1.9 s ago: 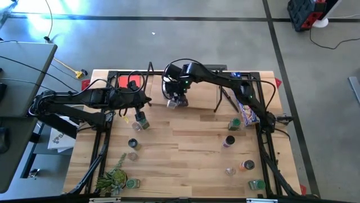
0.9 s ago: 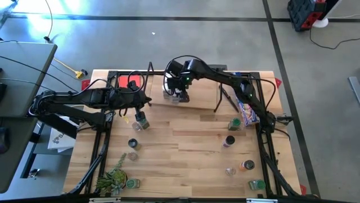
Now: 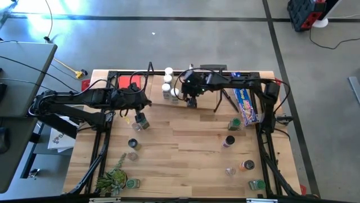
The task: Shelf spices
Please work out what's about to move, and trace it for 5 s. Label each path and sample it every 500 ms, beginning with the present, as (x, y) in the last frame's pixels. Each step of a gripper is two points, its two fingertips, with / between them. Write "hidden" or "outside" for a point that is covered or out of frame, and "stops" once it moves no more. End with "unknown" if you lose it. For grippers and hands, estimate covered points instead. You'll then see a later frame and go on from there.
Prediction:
white-capped spice jar: (175, 95) (175, 95) (175, 95) (175, 95) (173, 95) (170, 95) (169, 95) (167, 95) (167, 95) (168, 95) (171, 95)
robot's left gripper: (151, 102)/(152, 102) (164, 102)/(164, 103) (167, 98)/(167, 98) (169, 95)/(169, 95) (166, 99)/(166, 99) (161, 92)/(161, 92) (160, 94)/(160, 94) (156, 88)/(156, 88) (137, 86)/(137, 86) (136, 87)/(136, 87) (138, 90)/(138, 90)
robot's right gripper: (184, 101)/(185, 93) (180, 104)/(181, 96) (180, 104)/(181, 96) (180, 104)/(181, 96) (180, 104)/(181, 96) (179, 103)/(180, 95) (178, 104)/(180, 96) (176, 104)/(178, 96) (183, 113)/(183, 104) (200, 124)/(199, 115) (207, 117)/(207, 109)

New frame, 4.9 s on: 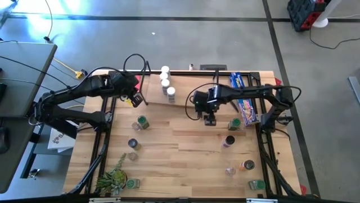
white-capped spice jar: (171, 95) (172, 94) (173, 94) (173, 93) (171, 93) (169, 93) (166, 93) stops
robot's right gripper: (207, 118)/(207, 110) (209, 110)/(209, 102) (207, 99)/(207, 90) (184, 101)/(184, 92) (174, 103)/(175, 95) (171, 102)/(172, 93) (169, 101)/(170, 92) (168, 102)/(169, 93) (174, 94)/(175, 86) (170, 97)/(171, 88) (168, 96)/(169, 88)

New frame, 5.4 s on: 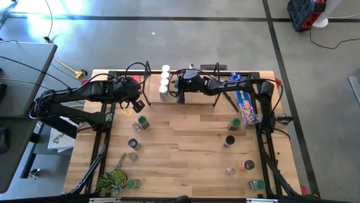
robot's left gripper: (141, 93)/(141, 93) (141, 93)/(141, 93) (141, 93)/(141, 93) (141, 92)/(141, 92) (141, 92)/(141, 92) (141, 92)/(141, 92) (141, 93)/(141, 93) (142, 94)/(142, 94) (142, 93)/(142, 93) (142, 93)/(142, 93) (153, 94)/(153, 94)
robot's right gripper: (169, 92)/(171, 84) (168, 90)/(169, 82) (170, 104)/(170, 95) (163, 110)/(163, 101) (164, 106)/(165, 97) (165, 106)/(166, 97) (170, 98)/(171, 89) (168, 95)/(170, 87) (168, 93)/(169, 85) (178, 89)/(180, 80) (226, 110)/(230, 102)

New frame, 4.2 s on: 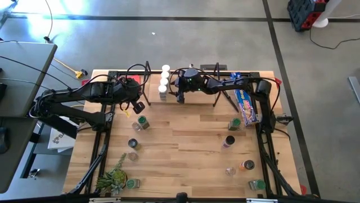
green-capped spice jar: (235, 124) (235, 124) (235, 124) (235, 124) (235, 124) (219, 117) (194, 105) (188, 90) (186, 82) stops
robot's left gripper: (142, 93)/(142, 93) (144, 91)/(144, 91) (154, 94)/(154, 94) (155, 96)/(155, 96) stops
robot's right gripper: (168, 93)/(170, 85) (194, 98)/(195, 88) (237, 113)/(245, 108) (234, 125)/(243, 122) (231, 124)/(241, 121) (230, 127)/(236, 124) (196, 106)/(198, 99) (189, 86)/(189, 80) (186, 84)/(185, 75) (187, 78)/(188, 68) (192, 89)/(196, 81)

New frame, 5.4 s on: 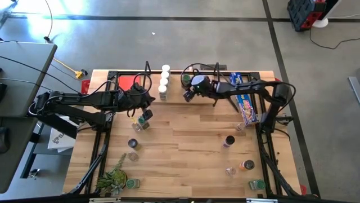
green-capped spice jar: (186, 82) (185, 81) (184, 79) (183, 78) (181, 78) (179, 78) stops
robot's right gripper: (185, 89)/(191, 84) (185, 86)/(190, 81) (186, 83)/(189, 79) (184, 83)/(186, 79) (182, 83)/(184, 80) (180, 89)/(182, 85) (176, 87)/(178, 82) (174, 86)/(176, 82) (173, 85)/(175, 80) (185, 83)/(188, 79) (185, 77)/(189, 74)

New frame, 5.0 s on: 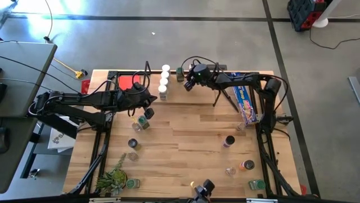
robot's right gripper: (185, 77)/(189, 74) (183, 79)/(186, 76) (186, 79)/(189, 76) (185, 76)/(185, 76) (183, 76)/(183, 76) (182, 77)/(182, 77) (183, 74)/(183, 74) (181, 73)/(181, 73) (181, 74)/(181, 74) (179, 83)/(179, 83) (179, 81)/(179, 81)

